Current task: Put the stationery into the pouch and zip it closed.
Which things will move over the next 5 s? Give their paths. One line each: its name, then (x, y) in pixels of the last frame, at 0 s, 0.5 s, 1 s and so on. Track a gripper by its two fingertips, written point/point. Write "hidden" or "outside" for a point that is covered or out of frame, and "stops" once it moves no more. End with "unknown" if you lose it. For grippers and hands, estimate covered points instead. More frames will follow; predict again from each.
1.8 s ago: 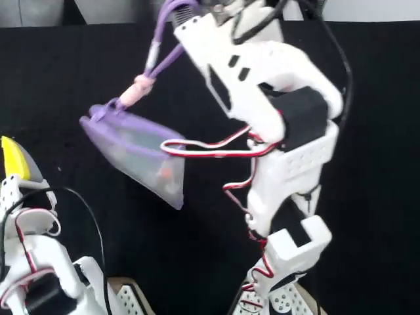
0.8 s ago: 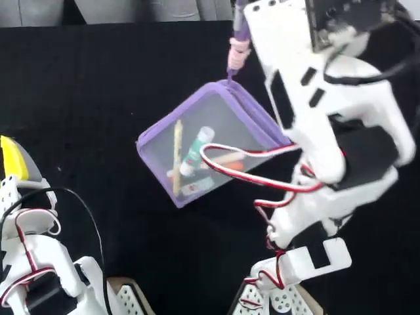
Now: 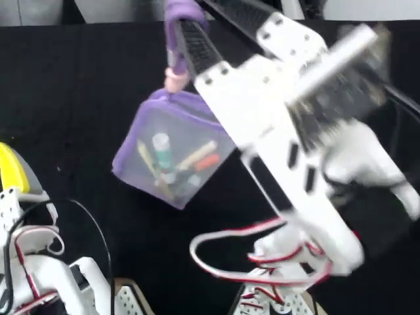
purple mesh zipper pouch: (176, 146) (215, 187) (221, 204) (189, 186) (169, 212) (153, 225) (180, 226) (173, 231) (140, 214) (115, 195) (121, 194)
left gripper: (0, 150)/(0, 142) (54, 165)/(91, 162) (54, 226)/(98, 237) (40, 250)/(85, 259) (35, 257)/(81, 267) (52, 240)/(95, 251) (91, 211)/(121, 228) (83, 219)/(117, 235) (102, 219)/(132, 239) (101, 225)/(133, 246) (75, 233)/(114, 251)
right gripper: (175, 3)/(182, 0) (243, 65)/(253, 58) (240, 62)/(251, 56) (103, 50)/(112, 41) (68, 92)/(74, 83) (118, 118)/(123, 109) (162, 125)/(167, 116) (119, 98)/(124, 89) (108, 68)/(113, 61) (105, 55)/(110, 48) (118, 64)/(124, 56)

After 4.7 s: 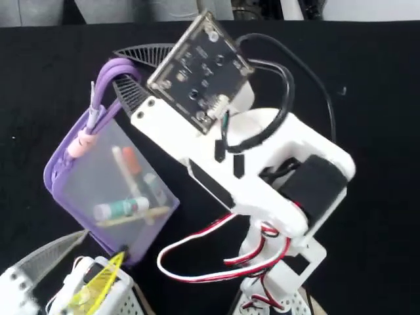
purple mesh zipper pouch: (110, 186) (128, 200) (130, 202) (156, 207) (154, 206) (146, 203) (135, 202) stops
left gripper: (89, 230)/(125, 251) (66, 235)/(106, 250) (77, 221)/(115, 232) (65, 225)/(105, 236) (81, 222)/(118, 238) (86, 222)/(121, 239) (104, 221)/(136, 239) (83, 220)/(118, 234) (84, 212)/(118, 222) (94, 206)/(126, 215) (101, 201)/(127, 206)
right gripper: (108, 60)/(114, 52) (125, 66)/(131, 60) (133, 69)/(139, 62) (150, 75)/(156, 68) (149, 74)/(155, 67) (139, 71)/(145, 64) (137, 70)/(143, 63) (137, 70)/(143, 63) (137, 70)/(143, 63) (145, 73)/(151, 66) (150, 76)/(156, 68)

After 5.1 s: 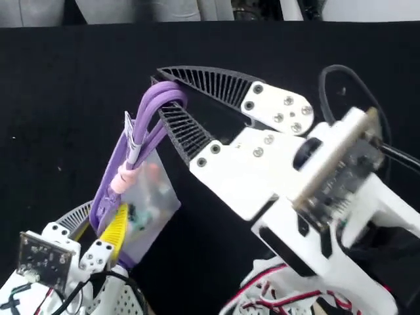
purple mesh zipper pouch: (133, 200) (134, 196) (108, 187) (113, 179) (119, 178) (139, 181) (204, 178) (188, 169) (181, 168) stops
left gripper: (102, 199)/(125, 203) (104, 211)/(115, 220) (80, 218)/(94, 228) (77, 218)/(91, 224) (83, 212)/(99, 216) (88, 204)/(114, 212) (48, 224)/(118, 235) (37, 237)/(112, 245) (36, 238)/(111, 245) (37, 236)/(112, 243) (38, 235)/(82, 237)
right gripper: (151, 77)/(157, 69) (209, 53)/(215, 45) (249, 5)/(259, 0) outside outside outside (188, 7)/(195, 2) (151, 10)/(158, 5) (148, 49)/(154, 46) (167, 120)/(178, 114) (206, 93)/(223, 82)

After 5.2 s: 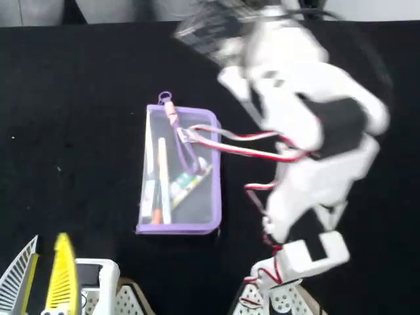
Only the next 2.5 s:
left gripper: (38, 235)/(63, 233) (76, 176)/(81, 177) (72, 184)/(77, 184) (73, 188)/(79, 188) (75, 192)/(80, 192) (76, 197)/(81, 197)
right gripper: (226, 56)/(246, 43) (354, 30)/(363, 26) (324, 122)/(331, 120) (311, 148)/(318, 147) (299, 174)/(305, 173) (286, 200)/(292, 199)

